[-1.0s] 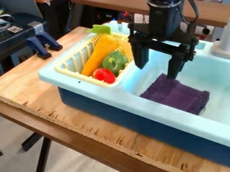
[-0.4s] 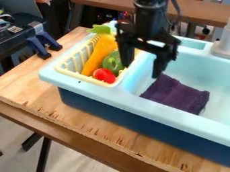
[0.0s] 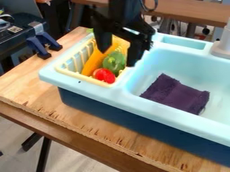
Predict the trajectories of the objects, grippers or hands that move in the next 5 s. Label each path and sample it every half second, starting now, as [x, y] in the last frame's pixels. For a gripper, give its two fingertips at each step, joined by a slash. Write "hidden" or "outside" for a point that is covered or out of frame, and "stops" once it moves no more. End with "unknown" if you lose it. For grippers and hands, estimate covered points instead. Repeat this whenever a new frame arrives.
green bell pepper: [115, 63] [115, 63] [115, 63] [115, 63] [115, 63] [114, 63] [114, 62] [150, 27] [181, 40] [186, 62] [179, 64]
gripper: [103, 52]/[131, 66] [80, 54]/[106, 68] [76, 55]/[100, 66] [82, 58]/[107, 67] [92, 61]/[115, 70] [99, 61]/[108, 65] [101, 62]/[106, 64] [131, 24]/[136, 26] [163, 34]/[167, 36] [173, 53]/[178, 54] [169, 55]/[173, 56]

